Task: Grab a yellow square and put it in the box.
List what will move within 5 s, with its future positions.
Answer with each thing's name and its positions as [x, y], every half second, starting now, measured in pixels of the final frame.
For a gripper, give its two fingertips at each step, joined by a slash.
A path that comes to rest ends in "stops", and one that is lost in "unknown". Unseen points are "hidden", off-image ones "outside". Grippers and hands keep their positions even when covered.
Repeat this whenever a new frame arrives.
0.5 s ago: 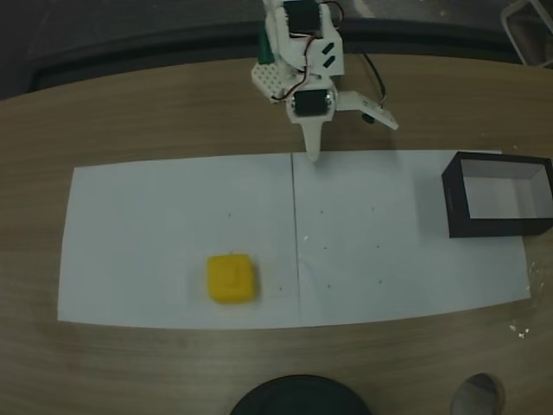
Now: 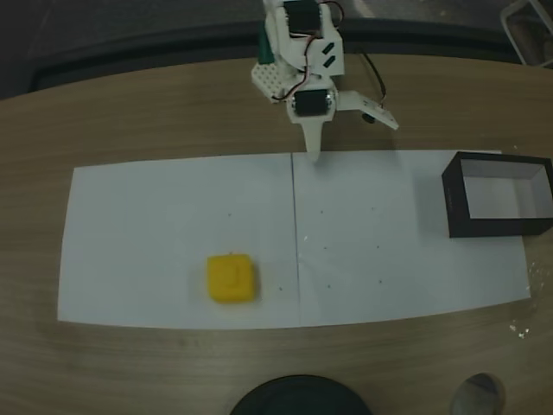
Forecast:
yellow cube: [231, 278] [231, 278] [231, 278] [231, 278] [231, 278] [231, 278] [231, 278] [255, 278] [295, 278] [410, 207] [525, 136]
white robot gripper: [313, 158]/[314, 162] [313, 158]/[314, 162] [313, 158]/[314, 162] [297, 164]/[297, 167] [270, 173]/[269, 177] [249, 265]/[247, 276] [238, 264]/[225, 307] [256, 261]/[245, 310] [294, 258]/[295, 295] [401, 196]/[421, 215] [509, 134]/[547, 135]

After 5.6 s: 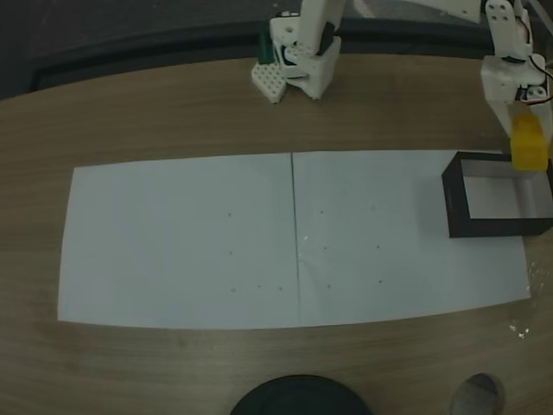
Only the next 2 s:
yellow cube: [528, 142] [509, 187] [509, 193] stops
white robot gripper: [514, 141]/[549, 144] [510, 135]/[541, 134] [485, 110]/[493, 110] outside [306, 151]/[306, 155]

